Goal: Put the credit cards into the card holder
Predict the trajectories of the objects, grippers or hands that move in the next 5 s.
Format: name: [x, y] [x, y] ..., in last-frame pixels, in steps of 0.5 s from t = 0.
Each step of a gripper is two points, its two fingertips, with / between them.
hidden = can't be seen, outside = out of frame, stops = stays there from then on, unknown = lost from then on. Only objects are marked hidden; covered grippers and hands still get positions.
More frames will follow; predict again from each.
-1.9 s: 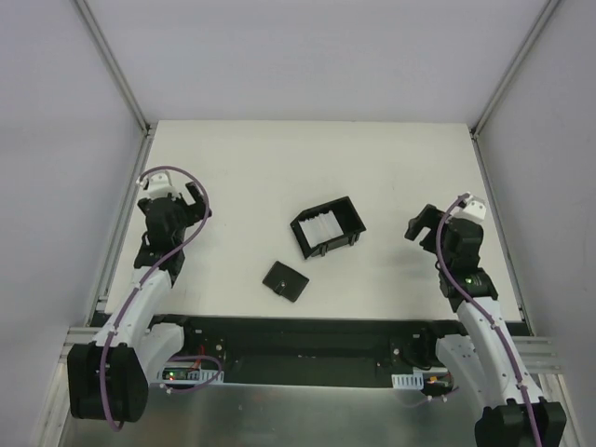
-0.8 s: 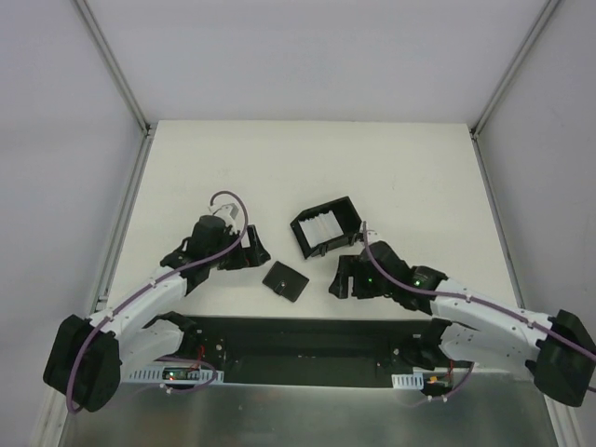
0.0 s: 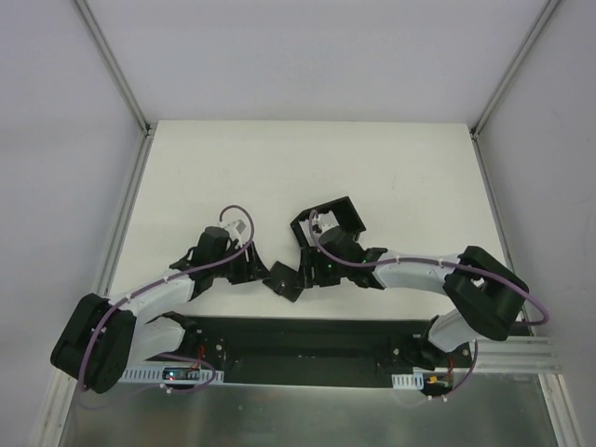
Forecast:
black card holder wallet: [285, 281] [285, 280] [286, 280] [285, 280] [291, 284] [295, 285] [291, 284] [289, 295] [291, 283] [290, 289] [289, 290]
robot's left gripper: [261, 276]/[271, 273] [268, 271]/[275, 270] [265, 273]/[275, 271] [268, 255]/[281, 255] [276, 279]/[280, 278] [269, 260]/[288, 261] [288, 267]/[298, 269] [288, 286]/[288, 286] [292, 271]/[292, 271] [292, 279]/[292, 279] [291, 279]/[291, 279]
robot's right gripper: [295, 284]/[311, 282] [290, 295]/[303, 291] [296, 278]/[312, 275] [293, 287]/[310, 287] [294, 273]/[311, 276] [304, 277]/[322, 278] [299, 284]/[313, 288] [294, 278]/[308, 284] [298, 279]/[311, 275] [293, 287]/[302, 281] [290, 294]/[297, 289]

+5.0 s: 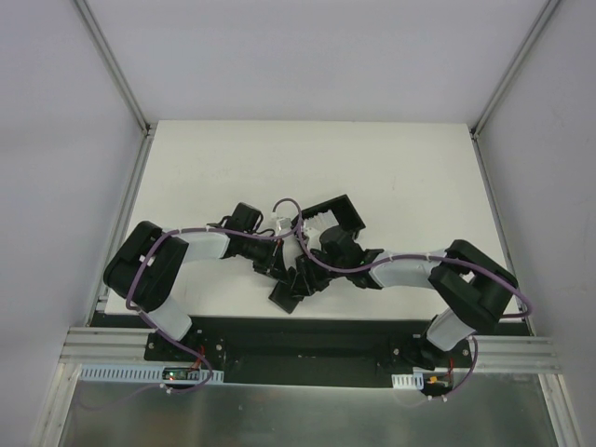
black card holder wallet: [289, 291] [289, 291] [290, 291] [285, 283] [283, 280] [283, 280] [283, 280] [284, 281] [289, 285] [293, 285] [294, 284]
robot's left gripper: [291, 279]/[291, 279] [289, 280]/[289, 280] [287, 279]/[287, 279] [283, 275]/[283, 275] [273, 267]/[283, 266] [261, 269]/[269, 268] [261, 271]/[270, 270] [260, 270]/[270, 269] [260, 269]/[269, 268] [262, 268]/[271, 267] [272, 271]/[281, 272]
robot's right gripper: [290, 294]/[297, 289] [292, 294]/[293, 294] [295, 298]/[295, 298] [311, 302]/[314, 300] [301, 271]/[305, 269] [286, 270]/[291, 269] [303, 286]/[306, 285] [286, 272]/[291, 271] [295, 288]/[300, 286] [300, 293]/[307, 292] [298, 291]/[310, 291]

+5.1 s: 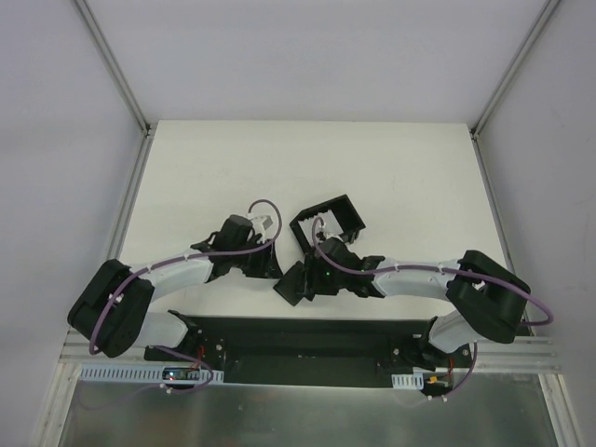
robot's left gripper: [276, 274]/[284, 275] [286, 280]/[288, 280] [286, 280]/[288, 280] [283, 276]/[293, 277] [276, 272]/[291, 274] [271, 271]/[286, 274] [269, 268]/[284, 272] [268, 264]/[283, 269] [279, 272]/[291, 279] stops
robot's right gripper: [297, 289]/[310, 290] [304, 283]/[316, 285] [306, 281]/[312, 282] [288, 270]/[299, 271] [284, 272]/[296, 273] [281, 269]/[292, 271] [279, 267]/[291, 270] [281, 266]/[291, 270] [290, 252]/[299, 256] [285, 253]/[294, 256] [285, 252]/[293, 255]

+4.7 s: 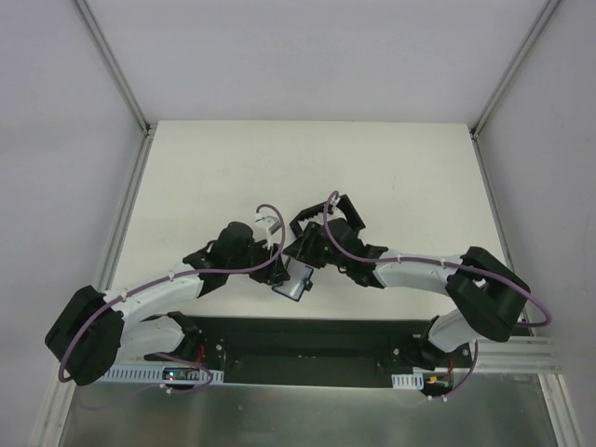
robot's left gripper: [283, 272]/[290, 275] [282, 271]/[282, 271] [279, 268]/[279, 268] [277, 268]/[277, 268] [274, 267]/[274, 267] [265, 269]/[265, 269] [258, 277]/[258, 277] [258, 276]/[264, 276] [260, 271]/[269, 271] [267, 268]/[272, 268] [269, 271]/[269, 271]
robot's right gripper: [284, 251]/[293, 254] [289, 256]/[298, 259] [291, 264]/[296, 265] [291, 277]/[296, 278] [305, 287]/[311, 287] [304, 280]/[310, 280] [302, 277]/[310, 278] [289, 278]/[297, 278] [287, 278]/[294, 278] [287, 277]/[295, 277] [290, 267]/[301, 267]

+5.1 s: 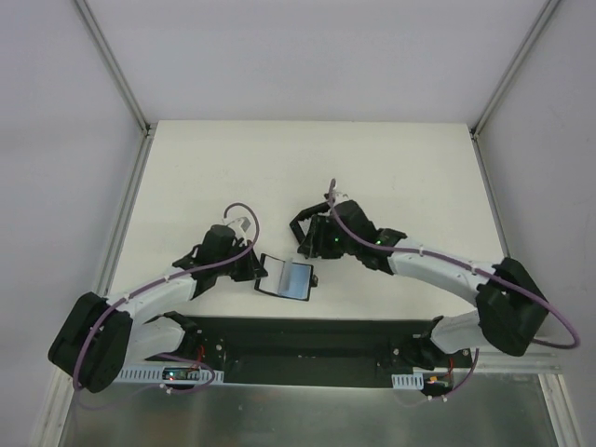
dark credit card: hidden hidden [336, 221] [336, 221] [336, 221] [334, 221] [332, 221] [332, 214] [330, 211] [324, 249] [322, 263]
robot's right gripper: [300, 250]/[312, 250] [322, 218]/[345, 217] [315, 219]/[342, 216] [312, 226]/[337, 223] [315, 221]/[334, 221] [318, 222]/[332, 222] [321, 219]/[329, 220] [328, 217]/[328, 217] [332, 206]/[332, 206] [325, 242]/[325, 242] [323, 257]/[323, 257]

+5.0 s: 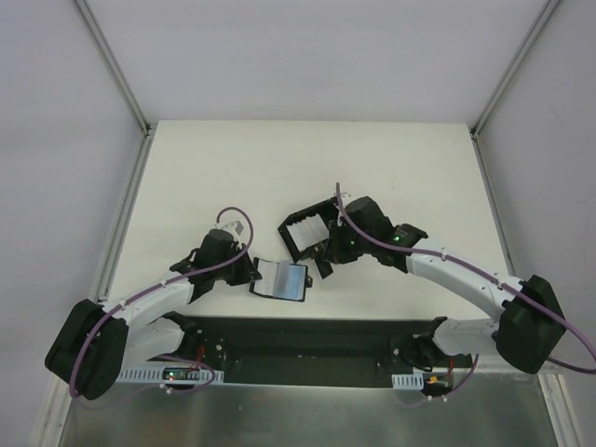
dark credit card: [322, 264] [335, 278] [336, 279] [333, 279] [325, 268] [326, 255] [308, 268] [304, 275] [304, 277] [304, 277] [295, 273]
robot's right gripper: [324, 257]/[324, 257] [335, 272]/[335, 272] [333, 273]/[334, 273] [333, 275]/[333, 275] [322, 262]/[322, 262] [327, 248]/[327, 248] [306, 266]/[306, 266] [304, 272]/[304, 272] [303, 273]/[303, 273] [303, 274]/[303, 274] [292, 271]/[292, 271]

